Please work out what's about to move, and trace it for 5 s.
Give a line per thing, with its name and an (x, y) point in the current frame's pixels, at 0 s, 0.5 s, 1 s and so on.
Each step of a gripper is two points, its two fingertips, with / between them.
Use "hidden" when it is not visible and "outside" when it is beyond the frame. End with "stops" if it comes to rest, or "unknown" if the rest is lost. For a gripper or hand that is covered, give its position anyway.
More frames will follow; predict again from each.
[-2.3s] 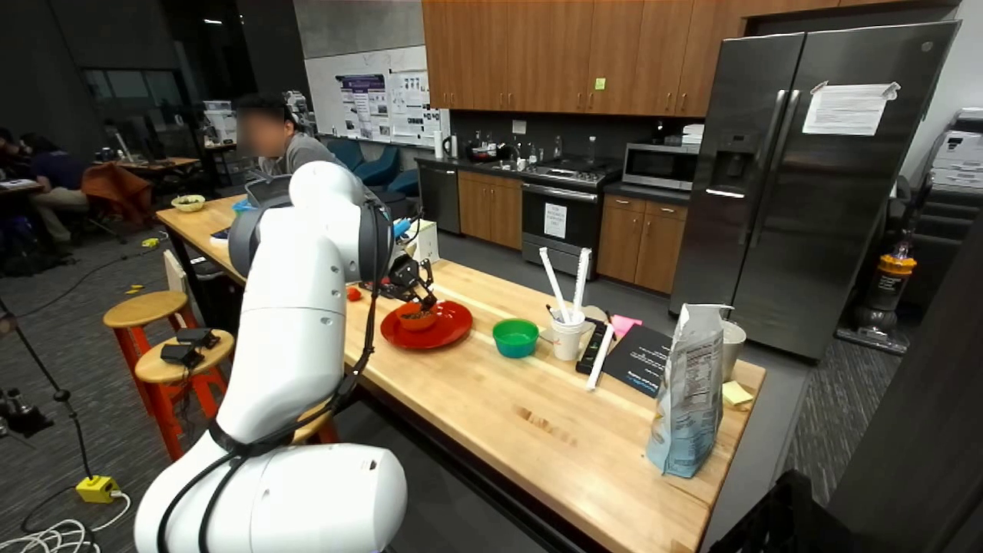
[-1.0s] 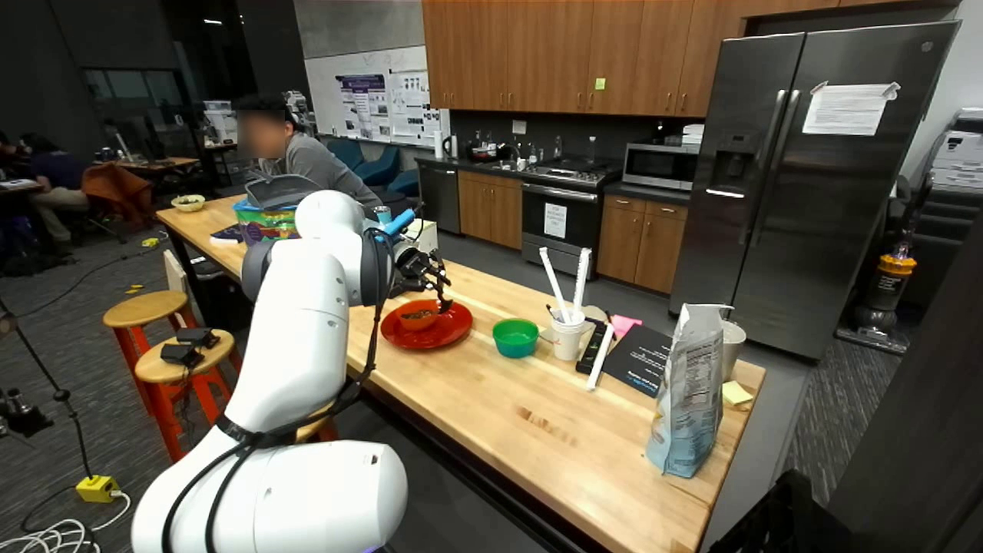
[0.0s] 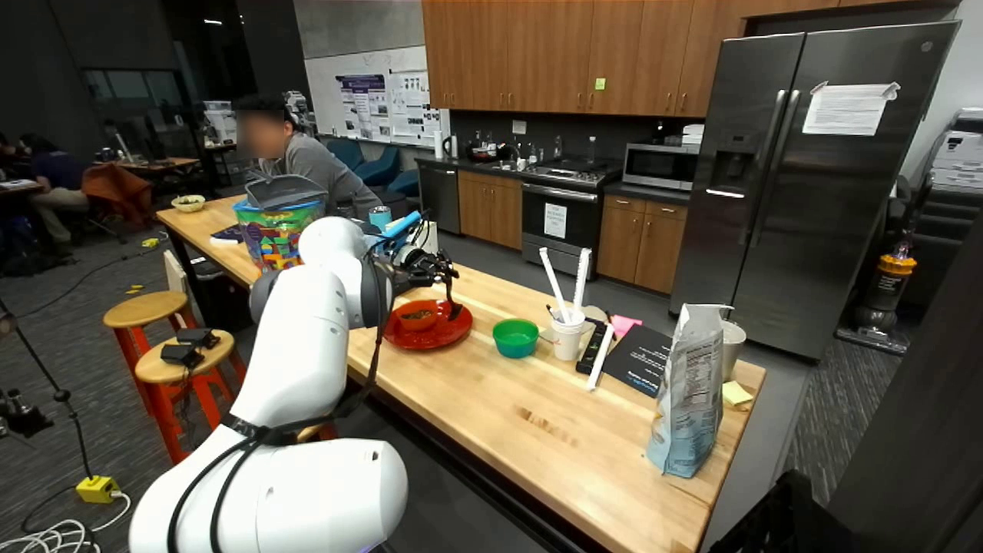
black spoon: (450, 295) (448, 284) (445, 275) (428, 278) (417, 283) (409, 290) (406, 295) (406, 299) (411, 303) (417, 305) (423, 307)
gripper: (458, 274)/(452, 280) (459, 256)/(453, 262) (452, 251)/(445, 256) (441, 268)/(432, 271) (437, 281)/(428, 284) (443, 280)/(436, 284) (439, 284)/(431, 288) (437, 289)/(429, 292) (438, 297)/(430, 300) (447, 301)/(439, 305) (448, 296)/(442, 301)

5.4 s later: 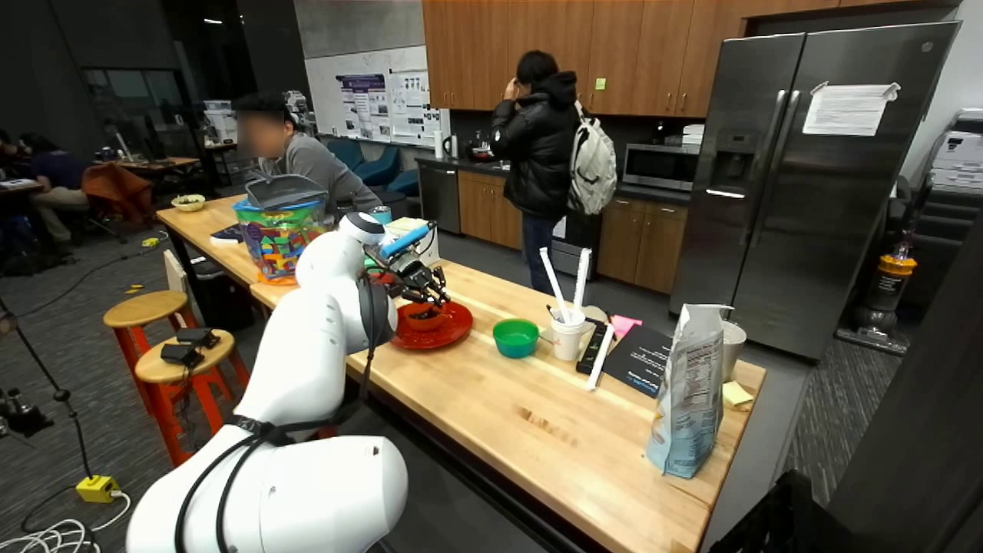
gripper: (449, 300)/(443, 305) (444, 314)/(437, 318) (441, 320)/(433, 322) (446, 315)/(438, 316) (445, 305)/(436, 307) (442, 302)/(434, 304) (442, 303)/(433, 305) (436, 302)/(427, 304) (428, 301)/(419, 301) (423, 301)/(414, 300) (415, 301)/(406, 300)

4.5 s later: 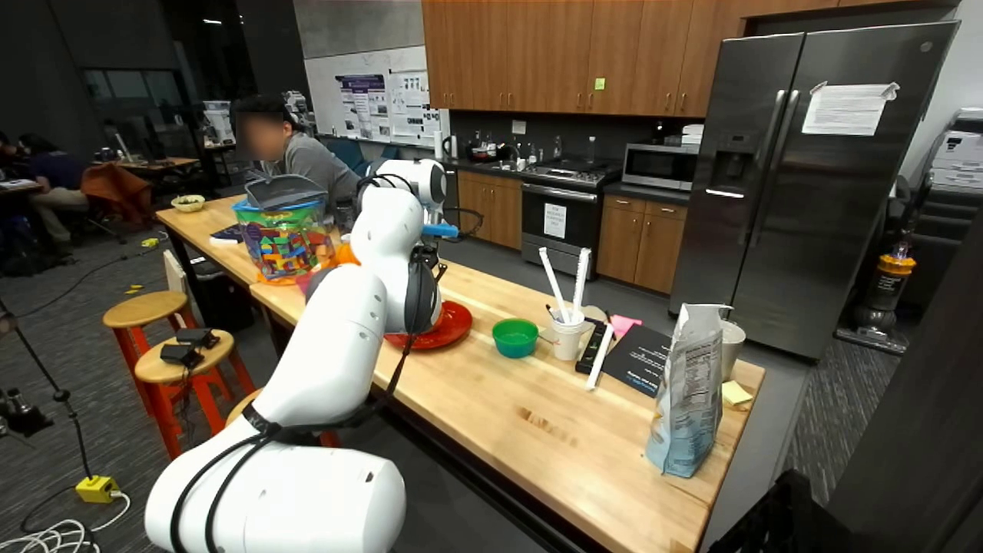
gripper: (423, 301)/(414, 300) (414, 301)/(405, 300) (400, 299)/(391, 297) (383, 297)/(375, 294) (379, 295)/(371, 292) (379, 290)/(371, 287) (375, 292)/(368, 289) (359, 303)/(350, 299) (338, 303)/(329, 300) (360, 310)/(350, 309) (379, 311)/(370, 311)

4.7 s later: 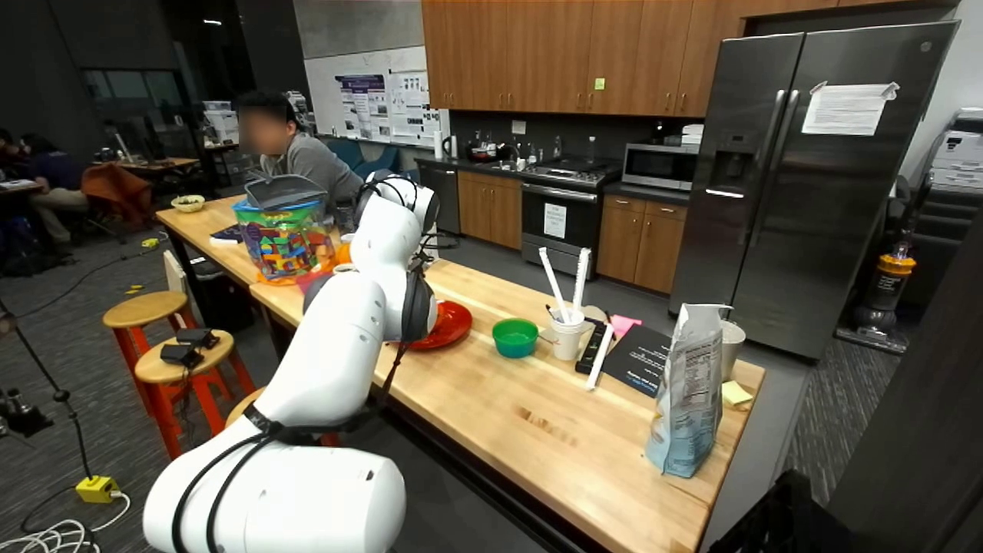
gripper: (373, 311)/(364, 310) (380, 312)/(371, 312) (380, 315)/(370, 316) (379, 319)/(369, 321) (375, 305)/(366, 305) (373, 298)/(365, 296) (360, 300)/(352, 299) (383, 302)/(376, 300) (387, 303)/(380, 300) (375, 296)/(368, 293) (348, 283)/(341, 280)

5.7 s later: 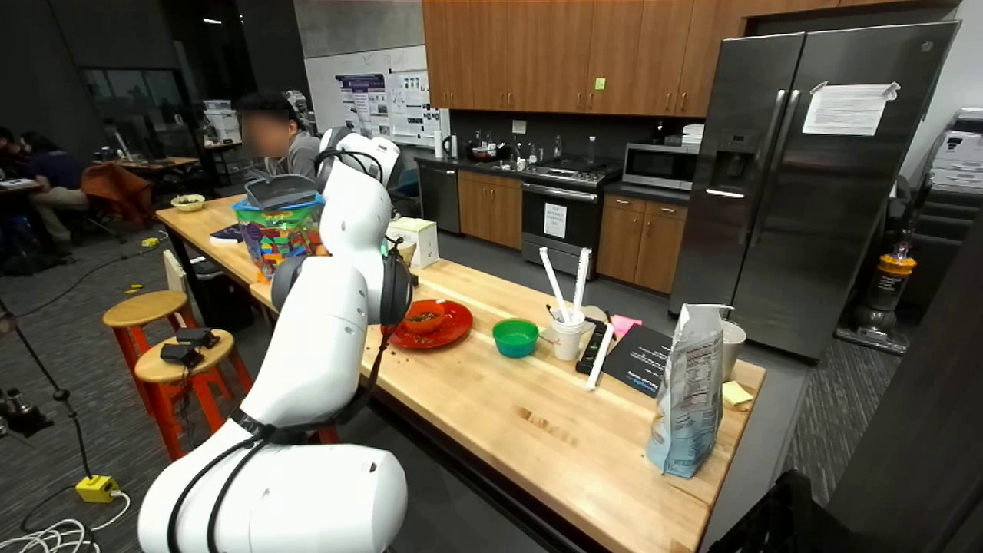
gripper: (341, 278)/(334, 275) (351, 277)/(343, 275) (360, 278)/(350, 276) (364, 278)/(355, 277) (364, 273)/(356, 272) (363, 265)/(357, 263) (353, 263)/(347, 260) (340, 271)/(335, 267) (333, 269)/(331, 265) (332, 270)/(330, 267) (325, 270)/(325, 267)

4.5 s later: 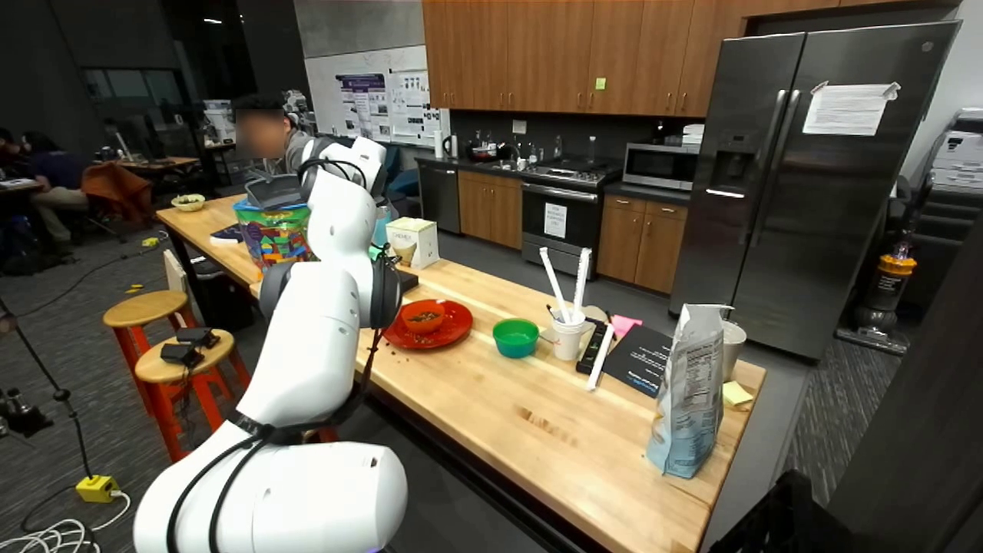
gripper: (332, 270)/(330, 266) (326, 271)/(326, 268) (322, 270)/(324, 267) (326, 273)/(328, 271) (332, 264)/(336, 262) (329, 264)/(334, 262) (318, 270)/(322, 268) (303, 273)/(305, 270) (282, 274)/(283, 270) (265, 277)/(264, 273) (226, 290)/(223, 286)

